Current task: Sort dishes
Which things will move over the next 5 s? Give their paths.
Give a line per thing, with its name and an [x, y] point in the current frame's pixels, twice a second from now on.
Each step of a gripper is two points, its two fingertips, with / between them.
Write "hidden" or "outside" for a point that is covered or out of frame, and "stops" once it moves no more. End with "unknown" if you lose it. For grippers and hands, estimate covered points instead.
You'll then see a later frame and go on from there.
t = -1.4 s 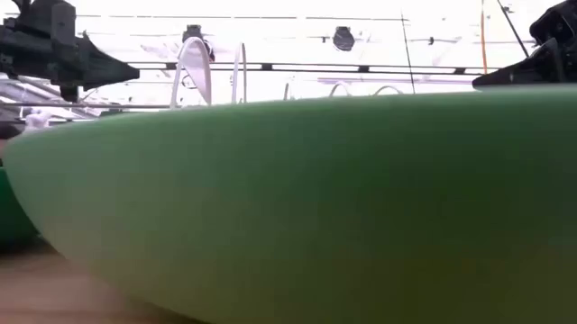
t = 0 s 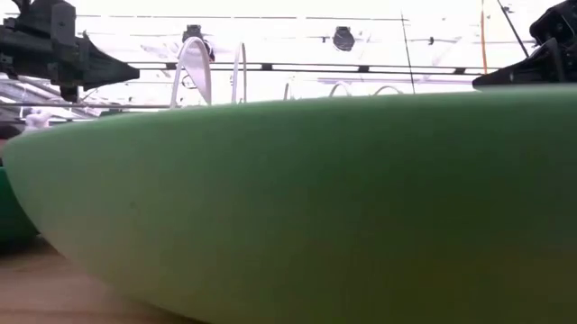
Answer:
dark green plate: [5, 205] [5, 205] [5, 205] [5, 205] [5, 205] [5, 205] [5, 205] [5, 198] [15, 163] [21, 189] hidden
light green plate: [338, 207] [338, 207] [338, 207] [338, 207] [338, 207] [337, 207] [336, 207] [336, 207] [336, 207] [353, 207] [361, 207]
robot's left gripper: [142, 70]/[142, 70] [141, 25]/[141, 25] [103, 50]/[103, 50] outside [93, 68]/[70, 30] [32, 160]/outside [58, 163]/[14, 143] [67, 182]/[35, 181] [73, 206]/[42, 209] [61, 203]/[59, 203] [95, 94]/[95, 94]
robot's right gripper: [475, 84]/[475, 84] [475, 83]/[475, 84] [475, 83]/[475, 84] [475, 83]/[475, 84] [473, 60]/[472, 60] [473, 38]/[472, 39] [473, 30]/[473, 30] stops

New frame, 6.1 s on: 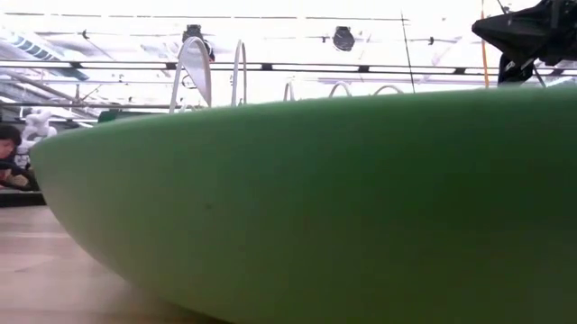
dark green plate: hidden [229, 5] [221, 15] [216, 45] [215, 82] [215, 114] [214, 118] [202, 117] [199, 118] stops
robot's left gripper: outside outside outside [240, 27]/[240, 27] [238, 61]/[234, 58] [234, 70]/[229, 62] [236, 71]/[227, 57] [228, 51]/[219, 34] outside outside [223, 75]/[125, 71]
robot's right gripper: [474, 29]/[474, 29] [474, 29]/[474, 29] [474, 35]/[474, 35] stops

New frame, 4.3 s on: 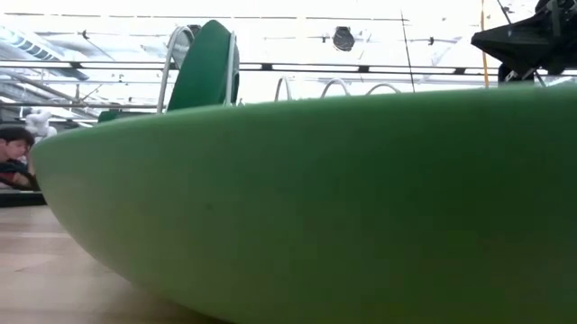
dark green plate: [197, 118] [197, 118] [197, 118] [197, 118] [197, 118] [197, 118] [197, 118] [200, 118] [203, 118] [207, 118] [210, 118]
light green plate: [361, 207] [361, 207] [361, 207] [361, 207] hidden hidden [260, 5] [263, 15] [268, 32] [274, 49] [280, 76]
white wire dish rack: [283, 147] [283, 147] [283, 147] [283, 147] [283, 147] [283, 147] [283, 147] [286, 147] [290, 147] [294, 147] [298, 148]
robot's left gripper: outside [254, 3]/outside [190, 160]/[45, 185] [215, 212]/[182, 226] outside outside outside outside outside outside [314, 10]/[322, 6]
robot's right gripper: [473, 40]/[473, 41] [473, 38]/[473, 38] [474, 32]/[474, 32] [476, 29]/[476, 29] [476, 30]/[476, 30] [476, 30]/[476, 31] [476, 28]/[476, 28] [477, 21]/[476, 22] stops

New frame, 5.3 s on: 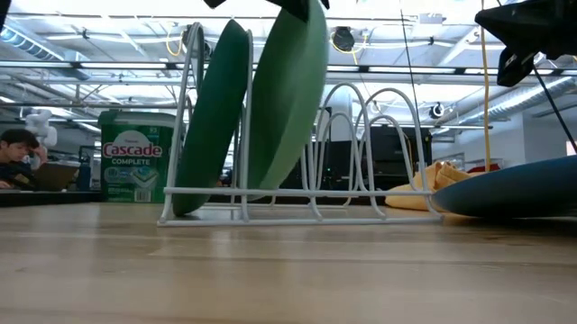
light green plate: [284, 97] [278, 106] [272, 115] [266, 124] stops
blue plate: [532, 188] [532, 188] [532, 188] [532, 188] [532, 188] [532, 188] [532, 188] [532, 188] [525, 176] [519, 172] [523, 214]
robot's left gripper: [309, 10]/outside outside [284, 12]/[307, 3] outside outside outside outside outside outside outside outside
robot's right gripper: [477, 19]/[477, 19] [479, 18]/[479, 18] [479, 18]/[479, 19] [481, 19]/[480, 19] [492, 6]/[491, 7] outside stops

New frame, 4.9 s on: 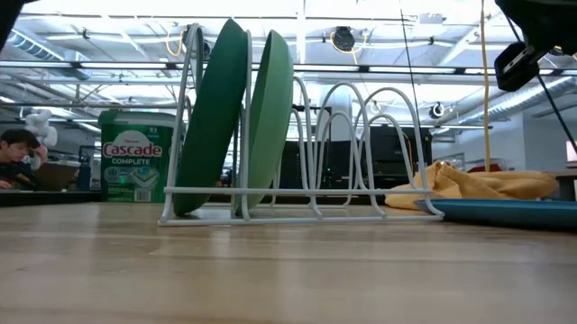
teal plate: hidden [522, 8] [383, 1] [411, 5] [359, 5] [340, 41] [340, 79] [338, 81] [327, 90] [319, 116] [316, 122]
robot's left gripper: outside outside outside outside outside outside outside outside [320, 7]/outside [311, 19]/outside outside
robot's right gripper: [499, 1]/[498, 2] outside outside outside outside outside outside outside outside outside outside

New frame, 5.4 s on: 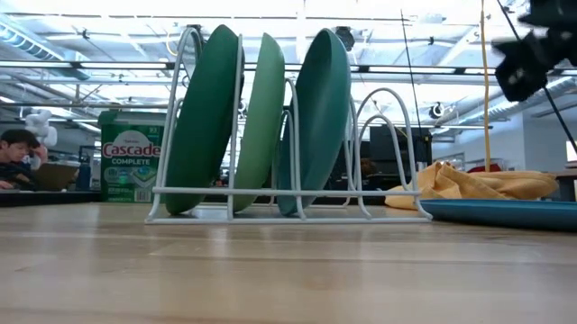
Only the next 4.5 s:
blue plate: [523, 214] [523, 214] [523, 214] [523, 214] [511, 212] [490, 143] [469, 74] [453, 17] [452, 9] [458, 3]
robot's right gripper: [515, 22]/[493, 46] [551, 128]/[527, 144] outside outside outside outside outside outside outside outside

